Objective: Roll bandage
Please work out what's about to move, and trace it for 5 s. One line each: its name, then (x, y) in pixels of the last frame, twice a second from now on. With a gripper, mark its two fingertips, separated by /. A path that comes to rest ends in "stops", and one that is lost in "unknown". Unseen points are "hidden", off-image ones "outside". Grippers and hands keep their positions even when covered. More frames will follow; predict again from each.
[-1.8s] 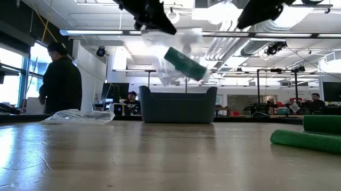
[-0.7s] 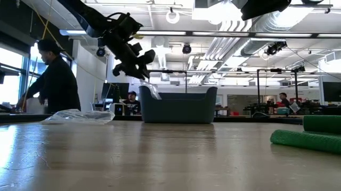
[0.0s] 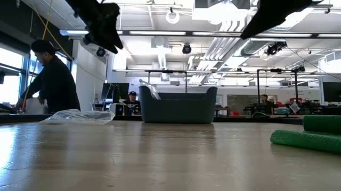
green bandage: (315, 134) (315, 134) (315, 134) (315, 135) (315, 135) (314, 135) (314, 134) (313, 134) (313, 134) (314, 131) (302, 116)
robot's left gripper: (117, 53)/(122, 49) (132, 64)/(133, 56) (170, 83)/(173, 79) (194, 86)/(198, 83) (195, 85)/(198, 83) (195, 85)/(198, 83) (195, 85)/(198, 83) (195, 85)/(199, 82) (195, 84)/(199, 82) (195, 84)/(199, 82) (197, 68)/(200, 64)
robot's right gripper: (242, 34)/(240, 37) (247, 32)/(240, 38) outside outside outside (336, 106)/(332, 110) (337, 109)/(340, 109) outside (331, 114)/(330, 114) (329, 128)/(324, 124) (307, 103)/(303, 104)

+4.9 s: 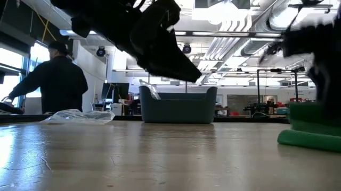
green bandage: (315, 128) (250, 68) (226, 52) (222, 53) (221, 61) (224, 61) (200, 39) (188, 96) (175, 110) (175, 109) (193, 107)
robot's left gripper: (195, 80)/(199, 77) (190, 1)/outside outside outside (207, 8)/(212, 5) (202, 20)/(203, 19) (180, 9)/(180, 9) (169, 67)/(169, 67) (141, 90)/(141, 90) (143, 91)/(142, 91) (167, 40)/(168, 40)
robot's right gripper: (321, 122)/(316, 121) (253, 21)/(248, 22) (230, 7)/(227, 6) (225, 8)/(223, 7) (214, 15)/(212, 13) (210, 11)/(208, 9) outside (277, 22)/(269, 27) (218, 90)/(217, 93) (216, 130)/(215, 128) (247, 108)/(246, 108)

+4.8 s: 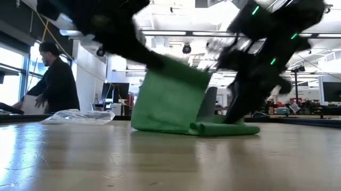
green bandage: (178, 103) (216, 111) (216, 69) (214, 34) (205, 34) (196, 34) (193, 41) (196, 51) (199, 58) (216, 51) (201, 73)
robot's left gripper: (163, 68)/(163, 68) (161, 58)/(162, 58) (172, 67)/(172, 67) (164, 76)/(165, 76) (161, 80)/(161, 80) (161, 86)/(161, 86) (168, 55)/(168, 55) (169, 40)/(169, 39) outside outside outside
robot's right gripper: (223, 124)/(223, 124) (303, 84)/(303, 84) outside outside outside outside outside (231, 74)/(231, 74) (240, 102)/(240, 102) (241, 49)/(236, 54) (250, 28)/(244, 35)

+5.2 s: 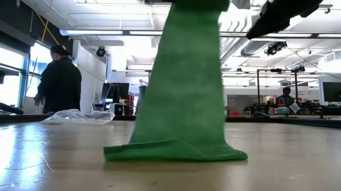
green bandage: (184, 90) (171, 101) (168, 86) (166, 72) (165, 73) (165, 73) (174, 73) (176, 71) (173, 68) (170, 66) (170, 65)
robot's left gripper: (189, 3)/(189, 3) (166, 65)/(166, 65) (153, 15)/(153, 15) (149, 0)/outside (151, 6)/(150, 5) (149, 3)/(148, 2) (134, 21)/(129, 14) outside outside outside outside
robot's right gripper: (252, 31)/(246, 37) (234, 60)/(226, 64) outside outside outside outside (189, 0)/(189, 1) outside outside outside outside

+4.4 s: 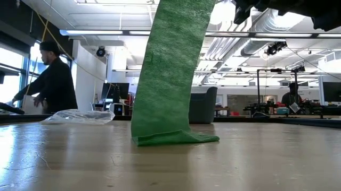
green bandage: (170, 66) (170, 65) (169, 64) (166, 61) (166, 58) (186, 56) (197, 53) (199, 54) (198, 56) (184, 57) (180, 60)

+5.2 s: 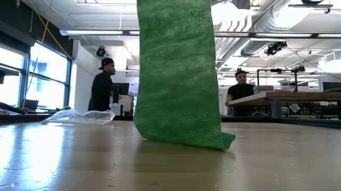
green bandage: (178, 61) (180, 61) (178, 61) (178, 60) (161, 61) (180, 62) (186, 55) (213, 43) (204, 75) (170, 111) (157, 115)
robot's left gripper: outside outside outside outside outside outside outside outside outside (154, 68)/(154, 68) (145, 81)/(145, 81)
robot's right gripper: outside outside outside outside outside outside outside outside outside (217, 31)/(210, 40) (209, 116)/(189, 118)

